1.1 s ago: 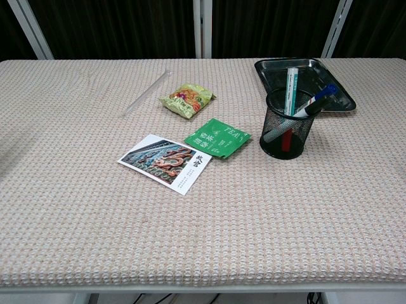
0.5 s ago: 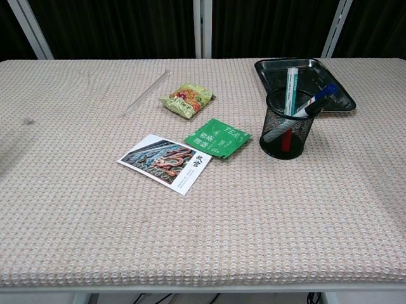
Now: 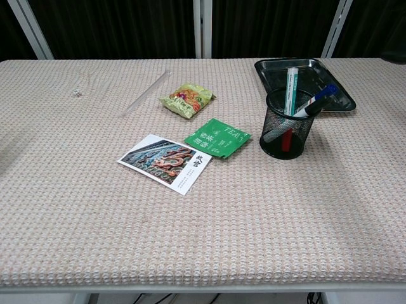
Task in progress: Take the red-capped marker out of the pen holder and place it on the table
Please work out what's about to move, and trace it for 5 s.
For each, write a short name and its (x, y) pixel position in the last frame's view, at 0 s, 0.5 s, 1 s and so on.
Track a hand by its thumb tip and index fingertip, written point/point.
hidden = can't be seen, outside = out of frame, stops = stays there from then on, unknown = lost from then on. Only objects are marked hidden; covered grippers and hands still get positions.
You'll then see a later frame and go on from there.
red-capped marker: (289, 110) (289, 110) (289, 110) (289, 110) (290, 109) (290, 106) (289, 98) (296, 75) (314, 36) (387, 95) (405, 158)
right robot hand: (381, 56)/(383, 6) (318, 72)/(310, 33) (295, 77)/(289, 51) (292, 83)/(287, 67) (294, 86)/(291, 71) (294, 84)/(292, 70) (295, 77)/(291, 66) (307, 50)/(302, 41) (332, 3)/(327, 0) outside outside

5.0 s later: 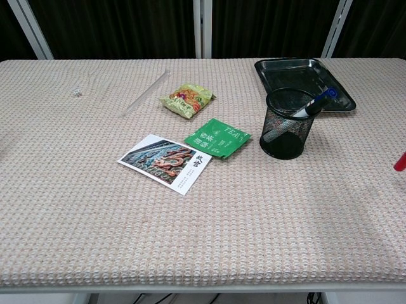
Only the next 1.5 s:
red-capped marker: (405, 158) (377, 156) (324, 191) (324, 191)
black-capped marker: (296, 119) (296, 119) (293, 112) (293, 112)
right robot hand: outside (380, 152)/(370, 141) (357, 154)/(326, 75) outside

